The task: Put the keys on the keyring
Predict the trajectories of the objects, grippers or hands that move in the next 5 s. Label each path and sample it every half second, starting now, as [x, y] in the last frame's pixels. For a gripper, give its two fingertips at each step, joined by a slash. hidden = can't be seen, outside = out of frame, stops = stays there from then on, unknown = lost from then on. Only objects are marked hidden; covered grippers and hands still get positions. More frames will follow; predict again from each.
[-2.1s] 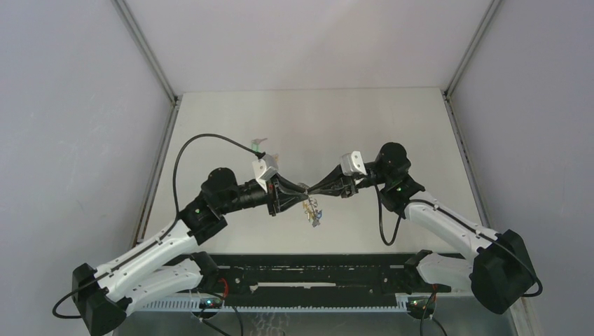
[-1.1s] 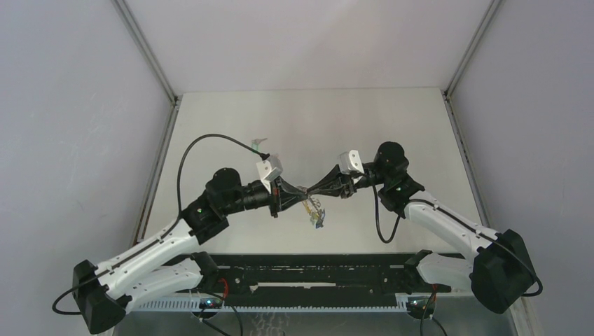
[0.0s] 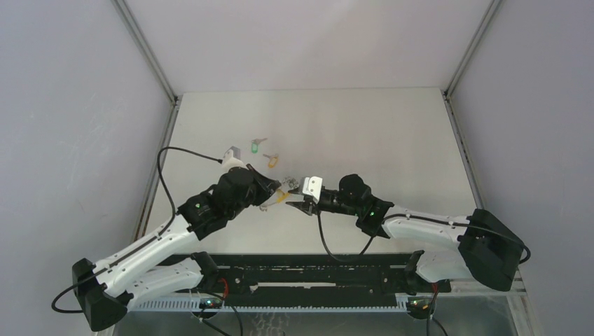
robot's right gripper: [286, 202]/[287, 193] [278, 190]/[283, 181] [279, 187]/[283, 179] [281, 189]/[286, 181] [283, 183]/[287, 176] [283, 183]/[286, 177] [286, 181]/[286, 181] [288, 182]/[289, 181] [289, 182]/[290, 181] [297, 188]/[299, 182] [293, 196]/[295, 187]

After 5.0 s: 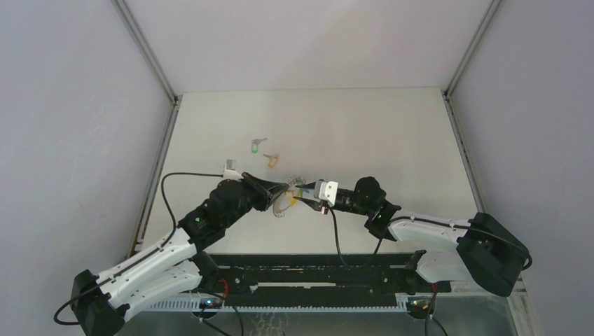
robot's left gripper: [286, 185]/[286, 185] [289, 186]/[289, 186] [291, 184]/[291, 184] [291, 183]/[291, 183] [293, 184]/[293, 184] [293, 187]/[293, 187] [292, 187]/[292, 187] [292, 186]/[292, 186] [291, 190]/[291, 190] [292, 194]/[292, 194] [295, 194]/[295, 194]

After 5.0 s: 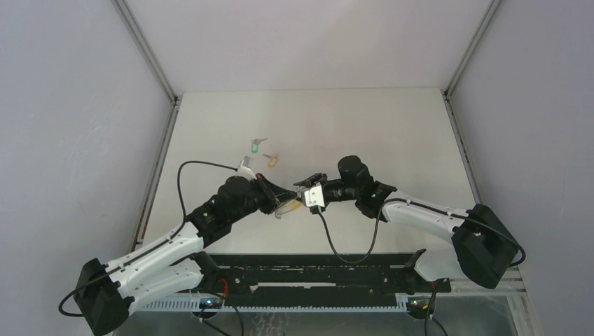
large metal keyring with tagged keys: [291, 204] [293, 203] [294, 202] [296, 208] [299, 211] [300, 214] [299, 215] [300, 217] [301, 214] [304, 204] [303, 202]
robot's left gripper: [295, 194]/[295, 194] [297, 194]/[297, 194] [291, 192]/[294, 190] [278, 176]/[291, 188] [289, 188]/[293, 204] [302, 198]/[302, 210] [308, 202]/[307, 208] [309, 205]/[309, 208] [308, 203]/[308, 203] [301, 194]/[301, 194] [300, 188]/[300, 188]
robot's right gripper: [296, 198]/[294, 185] [294, 197]/[294, 193] [298, 196]/[298, 195] [303, 201]/[302, 199] [307, 203]/[306, 202] [307, 206]/[307, 204] [307, 207]/[306, 205] [307, 208]/[306, 207] [310, 208]/[308, 203] [314, 196]/[313, 184] [309, 192]/[309, 182]

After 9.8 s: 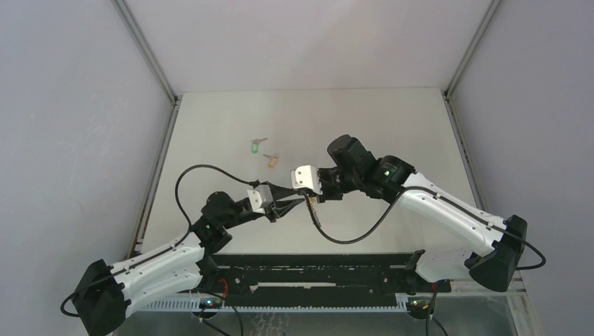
robot's right gripper: [310, 194]/[310, 193] [310, 195]/[310, 194] [309, 197]/[309, 196] [310, 196]/[309, 191] [316, 189]/[317, 179] [308, 188]/[308, 180] [307, 187]/[307, 185] [309, 187]/[309, 187] [304, 192]/[304, 191] [309, 192]/[309, 184] [303, 196]/[302, 188]

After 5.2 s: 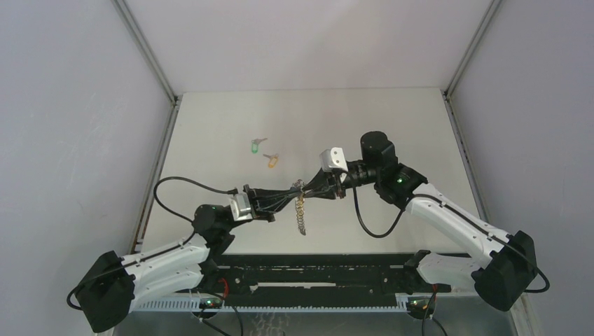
robot's right gripper: [302, 196]/[301, 191] [304, 193]/[304, 193] [309, 191]/[309, 190] [311, 195]/[311, 194] [309, 196]/[308, 195] [308, 197]/[308, 196] [308, 197]/[308, 196] [319, 194]/[319, 185] [312, 187]/[312, 178] [306, 188]/[306, 184] [309, 187]/[309, 186]

